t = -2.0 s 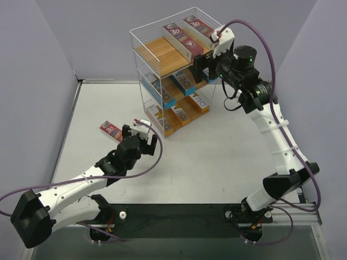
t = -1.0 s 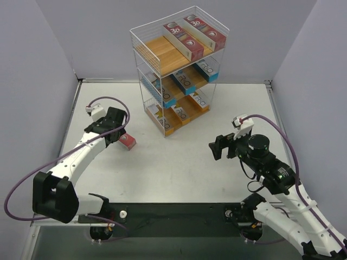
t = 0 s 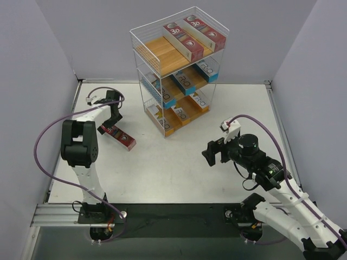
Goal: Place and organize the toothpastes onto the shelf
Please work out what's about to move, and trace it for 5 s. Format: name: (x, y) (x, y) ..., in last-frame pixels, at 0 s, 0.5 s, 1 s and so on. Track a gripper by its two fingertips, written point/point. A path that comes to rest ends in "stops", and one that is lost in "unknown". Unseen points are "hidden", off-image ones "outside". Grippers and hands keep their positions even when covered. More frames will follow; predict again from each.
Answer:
red toothpaste box: (118, 135) (122, 139) (129, 146) (137, 155) (134, 156) (134, 155) (138, 157) (152, 163) (171, 145) (193, 101) (189, 69)
robot's left gripper: (101, 133)/(114, 122) (104, 136)/(113, 129) (114, 140)/(124, 132) (123, 148)/(134, 140) (121, 150)/(132, 142) (118, 146)/(129, 138) (114, 144)/(129, 133) (106, 137)/(123, 126) (106, 134)/(125, 127) (111, 136)/(131, 135) (115, 141)/(134, 142)
robot's right gripper: (202, 153)/(218, 143) (192, 168)/(206, 154) (166, 179)/(177, 161) (145, 177)/(156, 158) (136, 179)/(145, 160) (134, 172)/(143, 158) (136, 168)/(144, 156) (150, 159)/(152, 156) (170, 144)/(173, 141) (210, 97)/(215, 93) (197, 60)/(202, 56)

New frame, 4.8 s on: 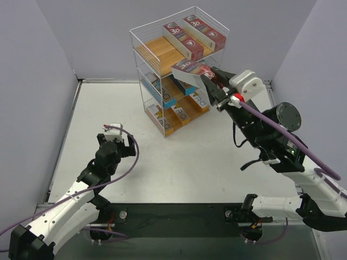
red toothpaste box: (194, 74) (178, 58) (167, 50) (159, 50) (155, 52) stops
robot's left gripper: (114, 140)/(134, 140) (116, 138)/(135, 140) (118, 137)/(137, 139) (119, 136)/(138, 139) (120, 136)/(139, 139) (121, 136)/(139, 139) (122, 136)/(140, 139) (121, 136)/(140, 139) (117, 135)/(136, 137) (83, 128)/(107, 126) (56, 142)/(80, 134)
robot's right gripper: (203, 73)/(208, 69) (183, 47)/(188, 44) (170, 44)/(174, 41) (164, 48)/(168, 46) (156, 60)/(169, 51) (158, 64)/(175, 51) (174, 67)/(180, 62) (164, 72)/(169, 69) (169, 75)/(175, 70) (218, 97)/(242, 91) (257, 135)/(282, 139)

